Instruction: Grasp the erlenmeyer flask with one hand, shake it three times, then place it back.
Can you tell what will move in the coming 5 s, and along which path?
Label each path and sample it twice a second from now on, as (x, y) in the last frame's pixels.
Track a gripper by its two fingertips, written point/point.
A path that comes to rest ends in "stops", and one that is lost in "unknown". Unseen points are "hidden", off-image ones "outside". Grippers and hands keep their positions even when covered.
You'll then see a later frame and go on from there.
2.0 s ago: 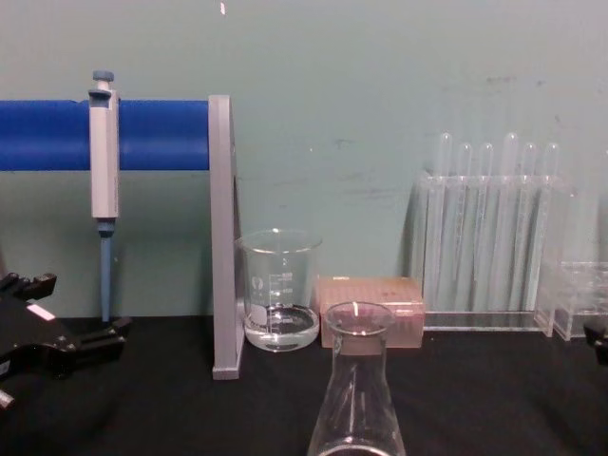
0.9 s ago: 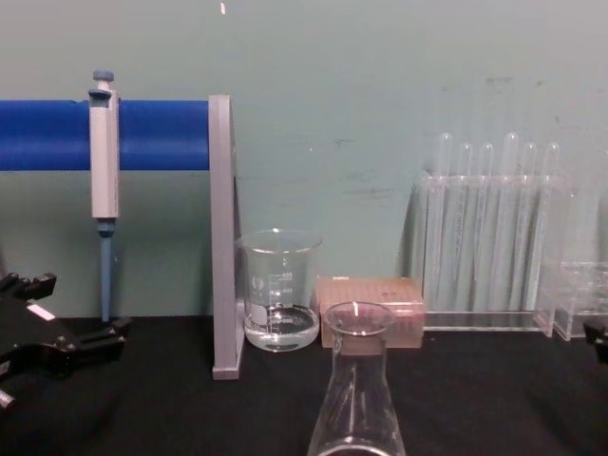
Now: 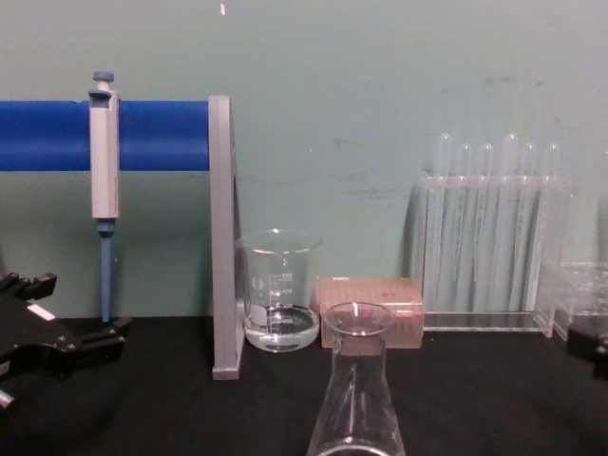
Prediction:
right gripper: (571, 339)/(606, 299) (480, 371)/(535, 319) (407, 382)/(457, 329) (360, 377)/(409, 326) (335, 373)/(383, 324) (325, 373)/(371, 323) (320, 373)/(366, 324) (321, 373)/(366, 324) (321, 370)/(364, 325) (329, 360)/(355, 333) (331, 359)/(355, 333)

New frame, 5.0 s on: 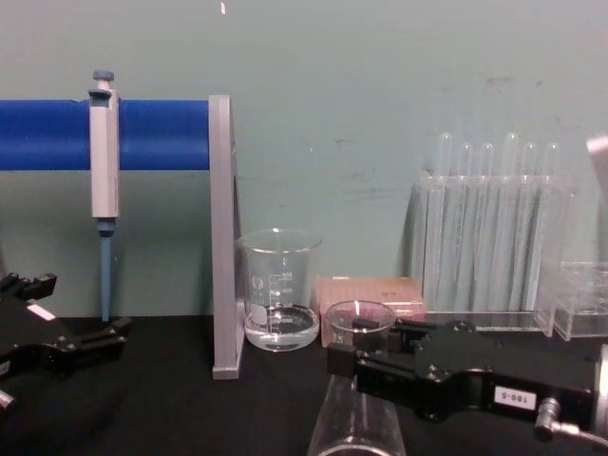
glass erlenmeyer flask: (357, 420) (380, 359) (404, 301) (434, 255) (438, 258) (381, 274) (311, 290) (405, 269) (547, 271) (515, 275) (380, 305)
right gripper: (331, 359)/(355, 333) (356, 292)/(384, 274) (382, 228)/(415, 218) (413, 179)/(452, 170) (418, 182)/(458, 173) (358, 196)/(398, 186) (282, 209)/(322, 198) (380, 192)/(419, 182) (527, 194)/(568, 186) (496, 197)/(538, 189) (359, 224)/(397, 213)

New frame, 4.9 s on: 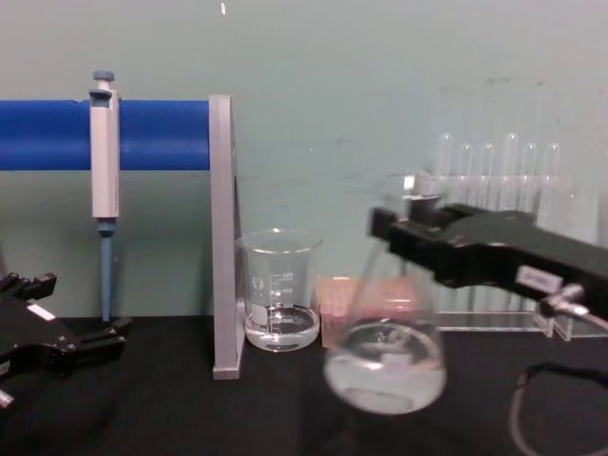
glass erlenmeyer flask: (392, 302) (331, 315) (417, 303) (504, 290) (554, 282) (455, 293) (390, 302) (376, 309) (372, 327) (380, 364) (378, 390)
right gripper: (373, 222)/(411, 211) (303, 233)/(339, 219) (393, 223)/(431, 211) (482, 212)/(522, 203) (534, 206)/(575, 198) (434, 216)/(471, 206) (368, 224)/(402, 213) (354, 230)/(387, 219) (349, 248)/(380, 236) (356, 288)/(385, 274) (352, 316)/(380, 301)

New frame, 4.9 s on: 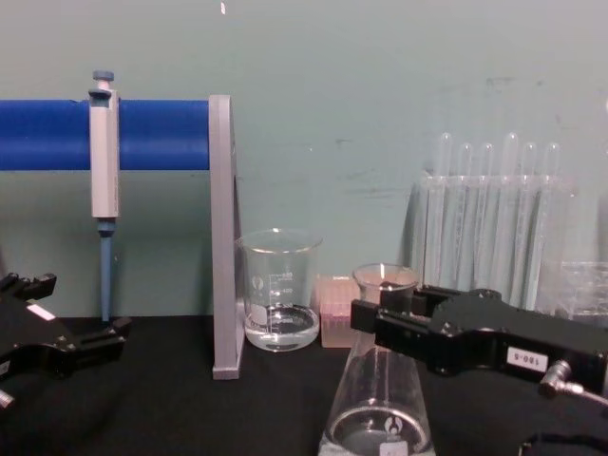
glass erlenmeyer flask: (380, 389) (368, 395) (357, 402) (354, 408) (352, 412) stops
right gripper: (354, 314)/(383, 299) (342, 324)/(369, 306) (329, 333)/(356, 312) (325, 340)/(352, 318) (323, 347)/(350, 323) (321, 353)/(354, 324) (318, 359)/(358, 326) (316, 364)/(361, 327) (316, 366)/(364, 326) (316, 369)/(366, 326) (369, 338)/(422, 301)

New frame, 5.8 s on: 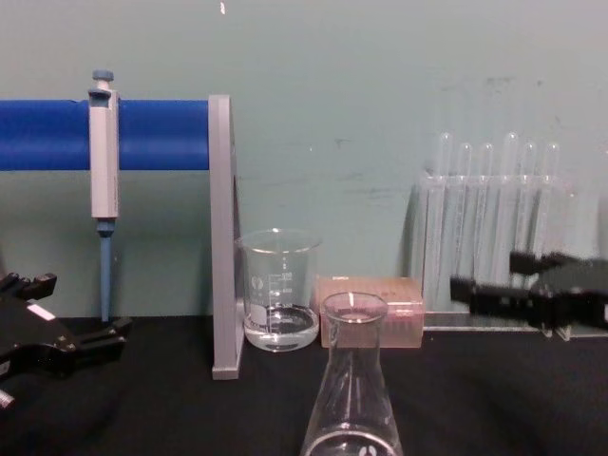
right gripper: (453, 289)/(513, 262) (460, 307)/(526, 286) (467, 326)/(540, 310) (466, 342)/(537, 326) stops

